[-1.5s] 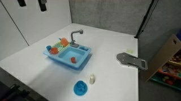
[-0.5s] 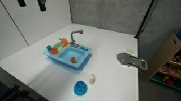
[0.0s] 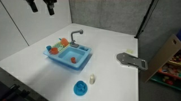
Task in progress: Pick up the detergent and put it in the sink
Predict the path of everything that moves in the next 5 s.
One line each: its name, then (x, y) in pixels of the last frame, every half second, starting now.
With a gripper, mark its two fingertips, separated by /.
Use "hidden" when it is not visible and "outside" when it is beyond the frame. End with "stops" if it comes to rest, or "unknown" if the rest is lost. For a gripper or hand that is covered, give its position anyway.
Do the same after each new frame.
gripper: (51, 15)/(36, 12) (68, 26)/(54, 23) (81, 38)/(69, 35) (86, 46)/(75, 42) (87, 46)/(76, 42) (93, 50)/(81, 45) (94, 56)/(83, 51) (97, 63)/(86, 58) (98, 69)/(87, 64) (98, 74)/(87, 69) (97, 77)/(87, 72)

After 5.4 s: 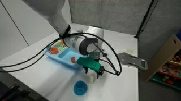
cream detergent bottle: (92, 79) (92, 79) (92, 79) (91, 79) (90, 77) (90, 72) (90, 69) (90, 68) (86, 58) (82, 52) (78, 50)
gripper: (97, 78)/(87, 73) (98, 79)/(87, 74) (98, 80)/(88, 76) (93, 80)/(89, 78) (93, 78)/(89, 76) (93, 73)/(89, 71) (93, 72)/(88, 70) (93, 71)/(88, 69) (90, 60)/(86, 59) (82, 51)/(78, 51) (78, 49)/(74, 49)

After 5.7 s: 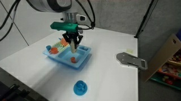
cream detergent bottle: (73, 47) (69, 46) (66, 46) (63, 46) (62, 47) (63, 48) (64, 49) (67, 51) (68, 53) (69, 54) (70, 55)
gripper: (76, 49)/(72, 48) (69, 45)/(66, 44) (65, 46)/(62, 46) (66, 47)/(63, 47) (66, 48)/(62, 47) (65, 49)/(62, 49) (67, 51)/(64, 50) (69, 52)/(66, 51) (71, 55)/(69, 54) (72, 55)/(68, 54) (74, 54)/(66, 51)

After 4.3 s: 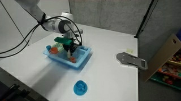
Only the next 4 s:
cream detergent bottle: (69, 54) (70, 55) (73, 56) (76, 58) stops
gripper: (72, 55)/(69, 55) (73, 55)/(67, 53) (73, 51)/(66, 49) (72, 49)/(64, 46) (71, 48)/(62, 46) (68, 45)/(58, 42) (63, 40)/(52, 36) (58, 31)/(47, 28) (51, 18)/(39, 14)

